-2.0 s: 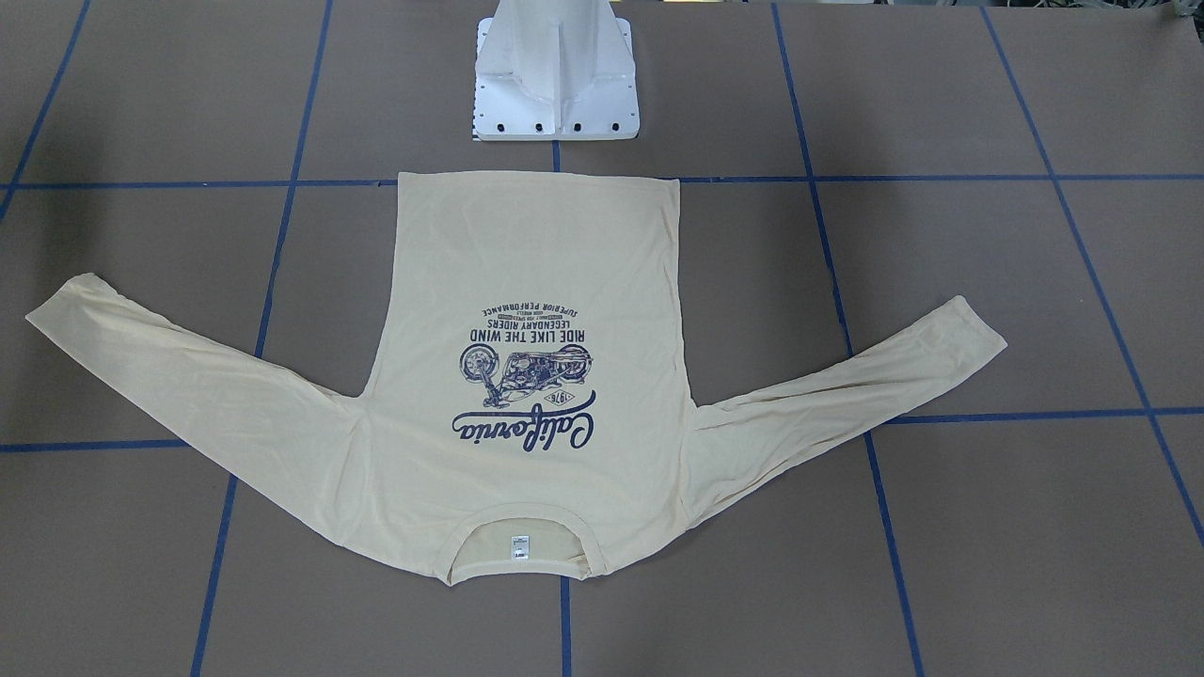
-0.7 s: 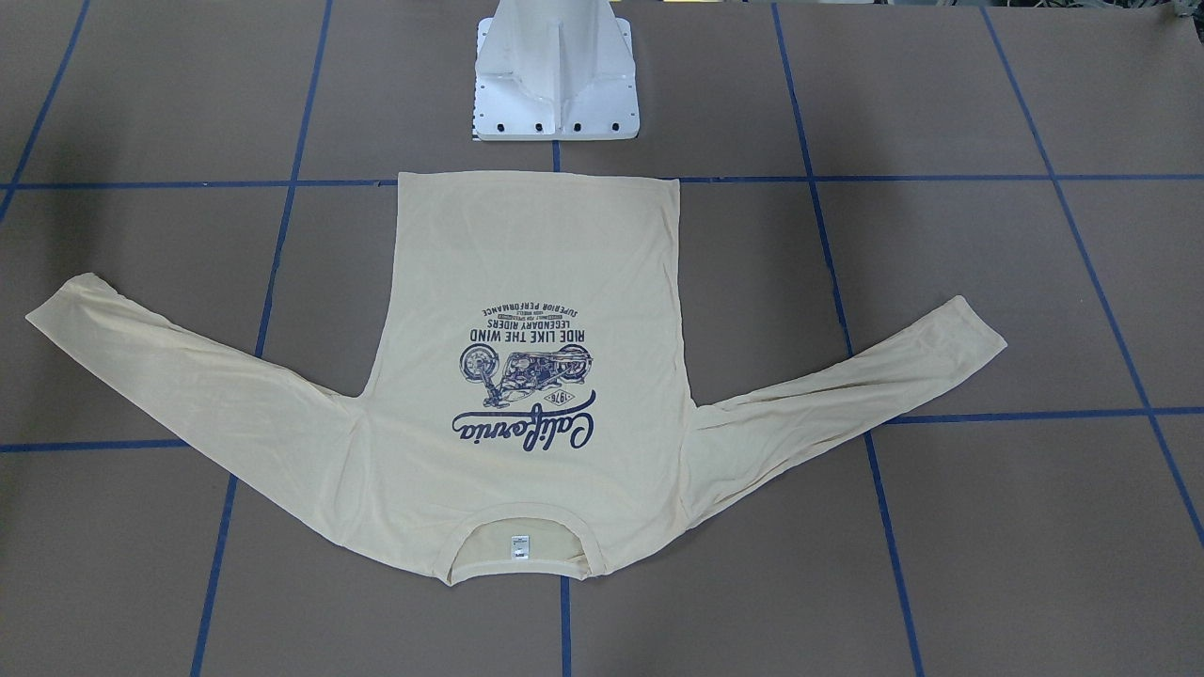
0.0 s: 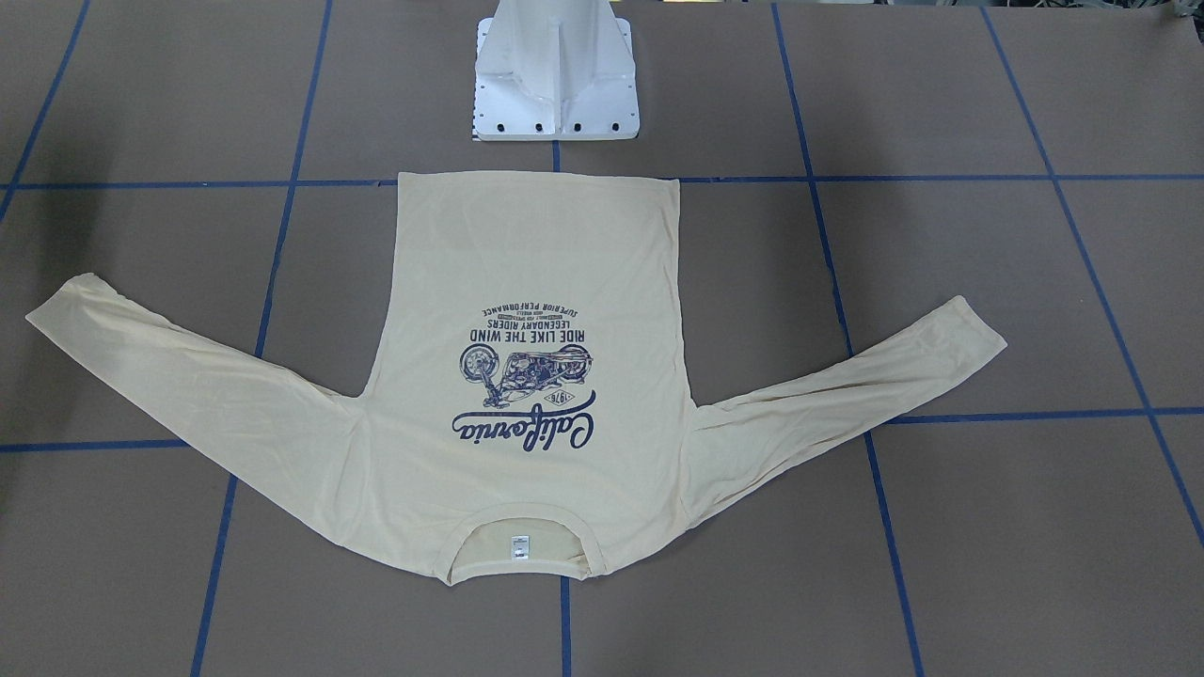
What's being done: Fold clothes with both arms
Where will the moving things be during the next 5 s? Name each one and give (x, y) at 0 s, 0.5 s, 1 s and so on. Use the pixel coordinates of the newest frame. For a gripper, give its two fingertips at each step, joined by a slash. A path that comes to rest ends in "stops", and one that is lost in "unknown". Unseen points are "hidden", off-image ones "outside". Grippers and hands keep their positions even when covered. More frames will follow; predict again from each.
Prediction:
cream long-sleeve shirt: (519, 387) (519, 387) (519, 387) (519, 387) (519, 387) (525, 388) (536, 389) (548, 389) (559, 385) (570, 382) (570, 382)
robot's left gripper: outside outside outside outside outside outside outside outside outside outside/(1182, 191) (1182, 291)/(1119, 265)
robot's right gripper: outside (31, 320)/outside (55, 324)/(8, 313) (59, 320)/(15, 307) (54, 319)/(35, 313) (57, 317)/(56, 317) (169, 344)/(168, 344) (378, 388)/(376, 388) (581, 416)/(580, 415) (687, 415)/(685, 415) (736, 429)/(710, 425)

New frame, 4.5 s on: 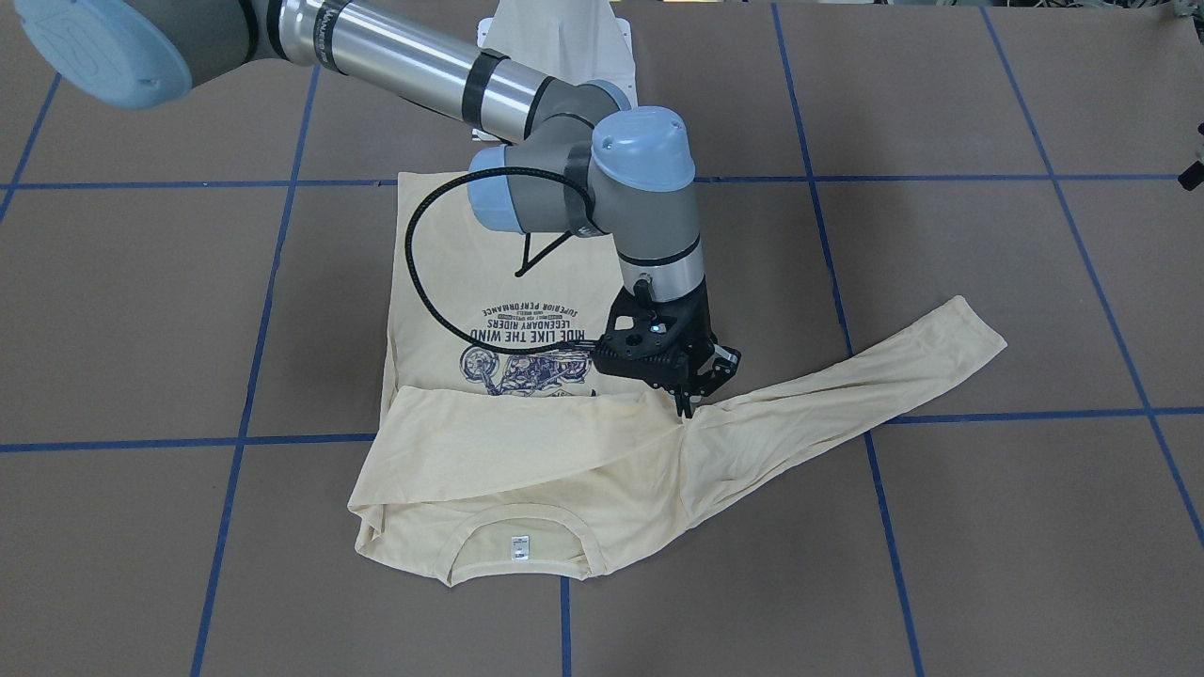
cream long-sleeve shirt: (570, 382) (570, 382) (570, 382) (570, 382) (570, 382) (570, 382) (570, 382) (568, 382) (561, 382) (551, 384) (543, 384)
robot's left gripper: outside/(1184, 188) (1188, 287)/(1124, 260) (1112, 327)/(1050, 311) (1056, 343)/(1006, 332) (1023, 340)/(986, 333) (1014, 347)/(984, 341) (1007, 348)/(985, 344) (984, 345)/(984, 345) (888, 355)/(888, 355) (649, 399)/(649, 399) (431, 411)/(431, 411)
robot's right gripper: (683, 416)/(681, 416) (733, 429)/(711, 425) (737, 408)/(671, 395) (563, 377)/(501, 360) (443, 359)/(386, 341) (424, 357)/(367, 338) (419, 356)/(363, 338) (400, 353)/(346, 334) (324, 330)/(269, 314) (230, 318)/(172, 303) (161, 308)/(103, 296)

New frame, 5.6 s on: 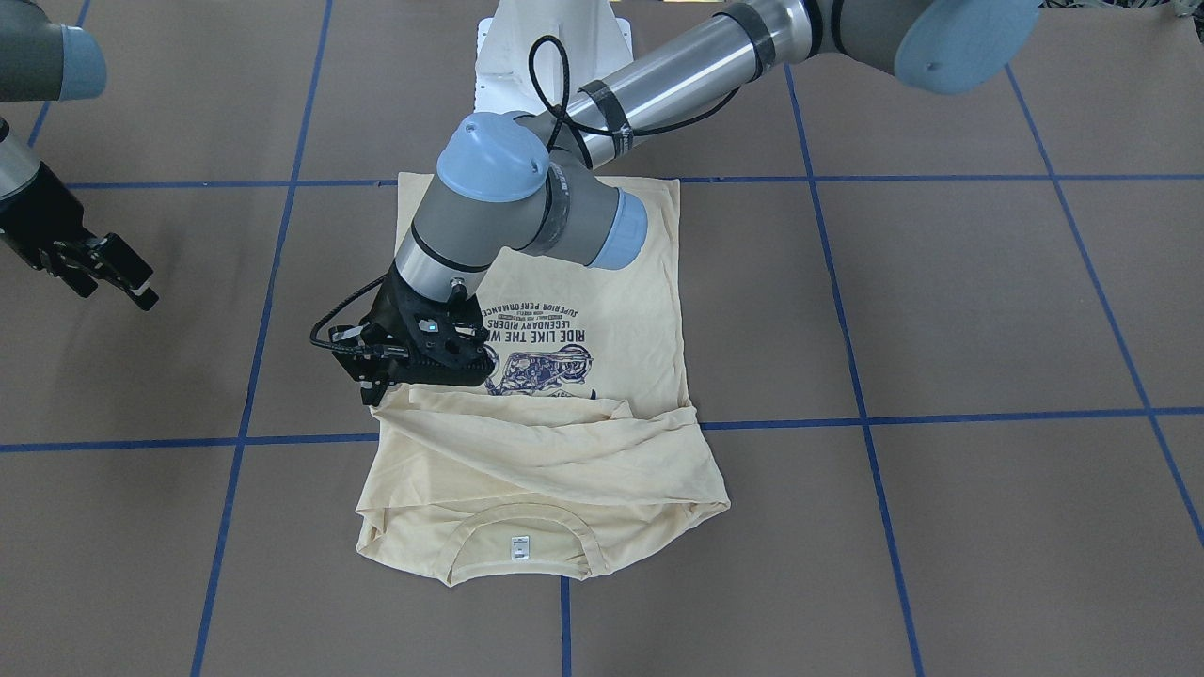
robot's left gripper: (370, 399)/(369, 399) (364, 402)/(345, 401) (429, 380)/(353, 373) (603, 317)/(536, 298) (700, 268)/(639, 245) (732, 262)/(672, 243) (738, 254)/(679, 235) stops
robot's right gripper: (152, 305)/(95, 293) (152, 305)/(97, 291) (234, 283)/(187, 266) (340, 239)/(298, 222) (393, 192)/(353, 172) (419, 189)/(384, 165) (419, 196)/(388, 171) (417, 190)/(393, 172) (418, 185)/(395, 167) (416, 184)/(397, 168) (408, 181)/(401, 175)

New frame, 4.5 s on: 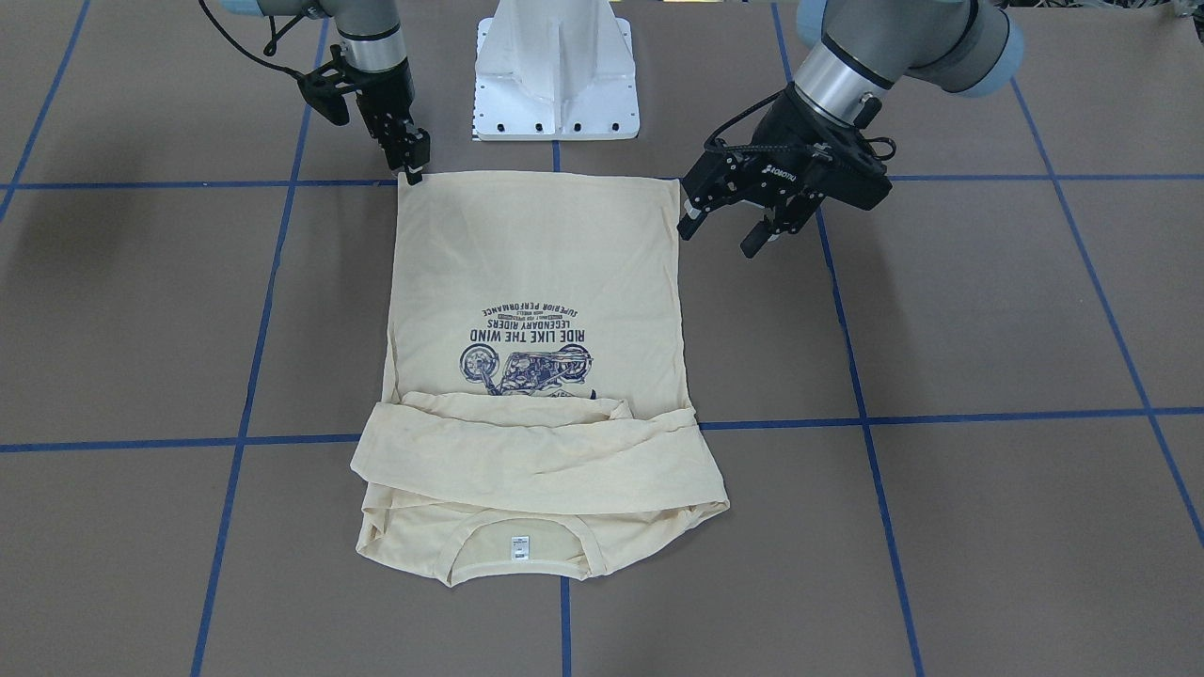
robot's left gripper: (742, 255)/(684, 237) (746, 255)/(687, 238) (748, 250)/(691, 236) (772, 211)/(723, 208) (724, 184)/(684, 188) (688, 189)/(652, 194) (685, 189)/(655, 194) (681, 186)/(655, 190) (677, 181)/(654, 185) (669, 184)/(666, 184) (667, 169)/(667, 169)
robot's right gripper: (417, 184)/(397, 168) (409, 181)/(400, 174) (405, 171)/(405, 171) (411, 151)/(411, 151) stops

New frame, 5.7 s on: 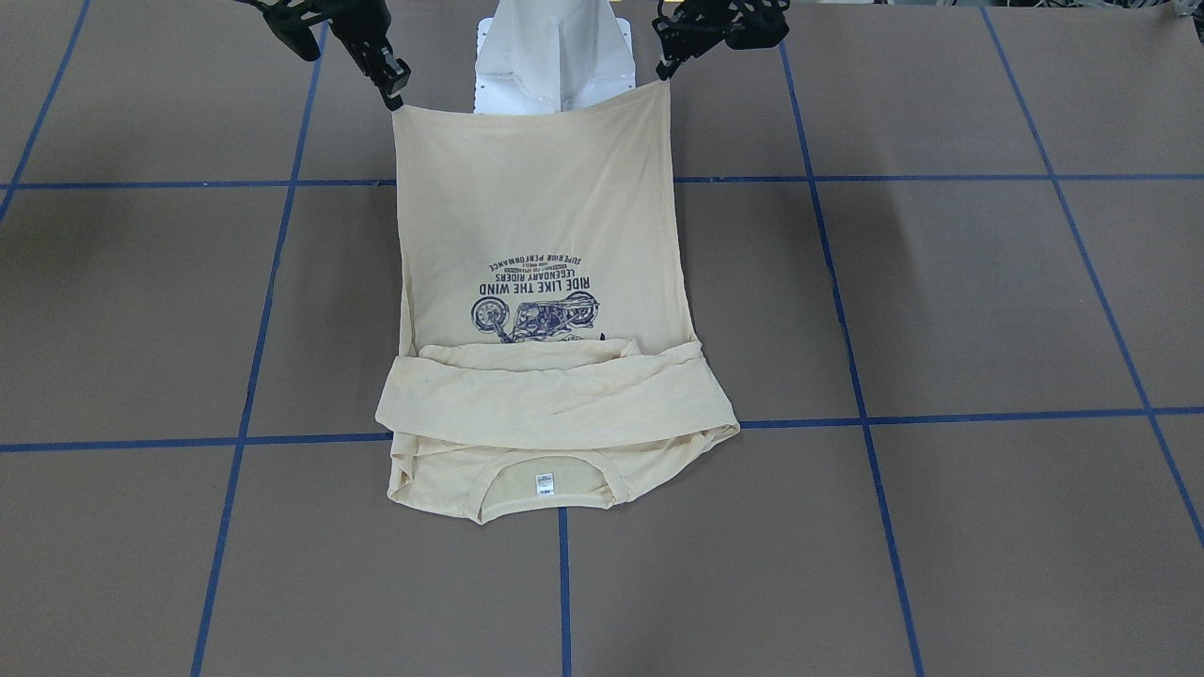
cream long-sleeve shirt: (544, 314) (546, 322) (548, 336) (551, 363) (553, 381) stops
robot's left gripper: (660, 77)/(660, 77) (657, 81)/(657, 81) (680, 204)/(680, 204) (716, 308)/(716, 308) (720, 397)/(720, 397) (719, 434)/(719, 434) (728, 446)/(723, 447) (770, 440)/(734, 442) (794, 407)/(757, 406) (799, 407)/(761, 406) (806, 409)/(767, 408)
robot's right gripper: (396, 106)/(396, 106) (378, 107)/(378, 107) (369, 239)/(369, 239) (343, 346)/(343, 346) (363, 433)/(363, 433) (365, 470)/(365, 470) (375, 491)/(370, 487) (388, 489)/(350, 450) (387, 365)/(365, 324) (406, 315)/(389, 278) (408, 309)/(391, 274)

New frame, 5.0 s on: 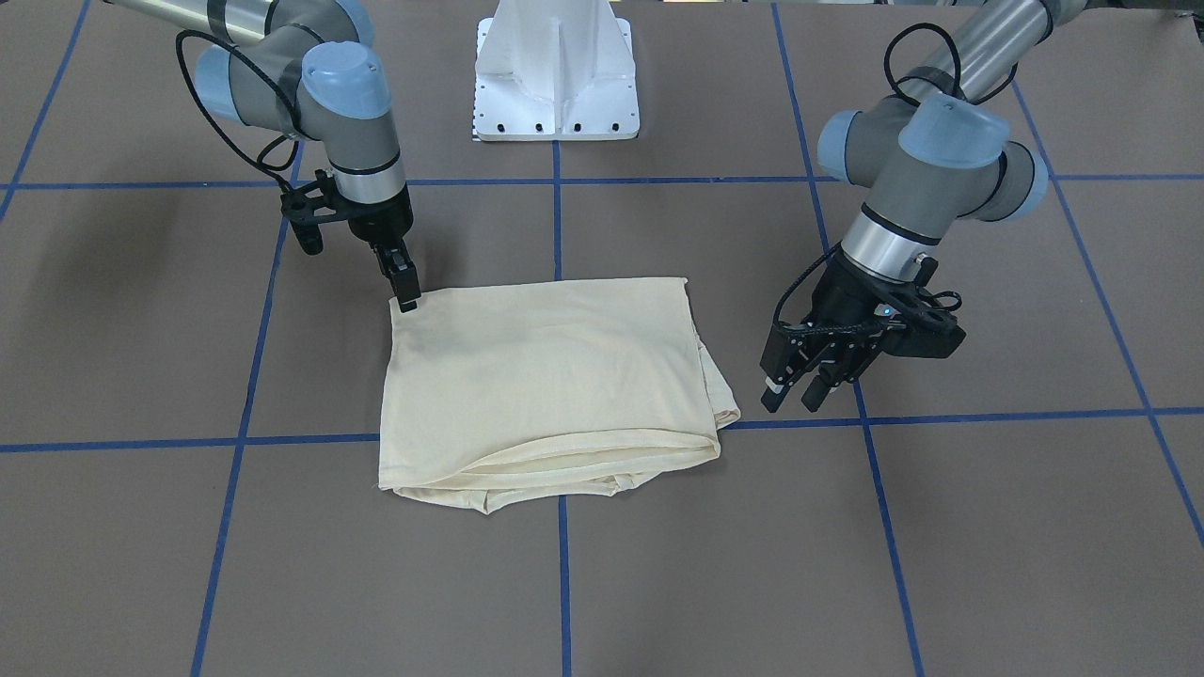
cream long-sleeve shirt: (549, 389) (549, 389) (549, 389) (549, 389) (533, 364) (509, 325) (493, 301) (482, 284) stops
robot's left gripper: (806, 409)/(768, 408) (812, 410)/(774, 410) (816, 412)/(778, 413) (820, 411)/(782, 412) (819, 408)/(781, 409) (792, 380)/(755, 378) (750, 335)/(714, 332) (698, 288)/(662, 289) (664, 250)/(629, 255) (659, 248)/(626, 254) (652, 239)/(623, 245)
robot's right gripper: (408, 309)/(390, 274) (401, 317)/(384, 283) (401, 318)/(386, 287) (397, 306)/(395, 303) (393, 292)/(393, 291) (395, 189)/(394, 188) (389, 124)/(376, 109) (399, 120)/(359, 83) (395, 238)/(346, 206) (336, 303)/(283, 270) (323, 318)/(269, 282)

